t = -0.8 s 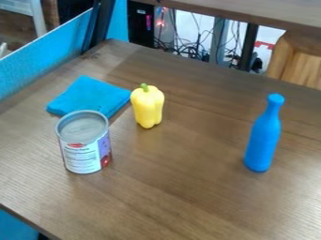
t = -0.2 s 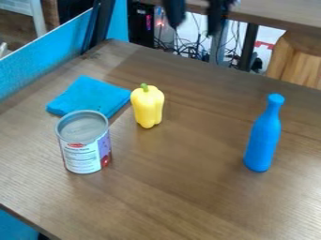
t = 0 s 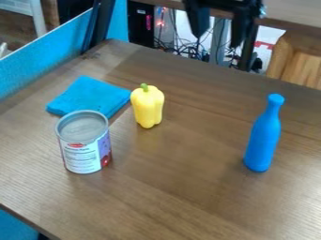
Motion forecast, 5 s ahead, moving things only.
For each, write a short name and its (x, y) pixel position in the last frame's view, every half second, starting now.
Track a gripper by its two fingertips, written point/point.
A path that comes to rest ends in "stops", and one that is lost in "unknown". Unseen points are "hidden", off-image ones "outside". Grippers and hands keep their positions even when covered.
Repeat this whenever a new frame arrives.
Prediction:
blue plastic bottle: (264, 135) (264, 135) (264, 135) (264, 135) (264, 135) (265, 135) (265, 136) (266, 136) (257, 105) (238, 73) (187, 65)
black robot gripper: (198, 38)/(234, 48) (235, 64)/(270, 77) (248, 72)/(284, 85) (263, 83)/(298, 98) (262, 91)/(296, 108) (262, 97)/(292, 112) (266, 102)/(289, 115) (270, 108)/(286, 117) (257, 76)/(273, 83) (233, 42)/(250, 47) (181, 36)/(197, 40)

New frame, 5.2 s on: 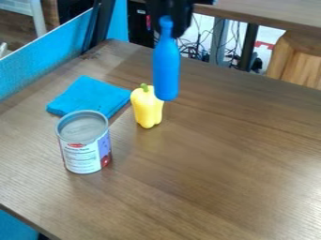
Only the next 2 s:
blue plastic bottle: (167, 62) (146, 71) (143, 78) (143, 90) (141, 102)
black robot gripper: (160, 34)/(176, 38) (138, 42)/(156, 46) (134, 49)/(151, 52) (137, 63)/(151, 67) (136, 76)/(149, 80)

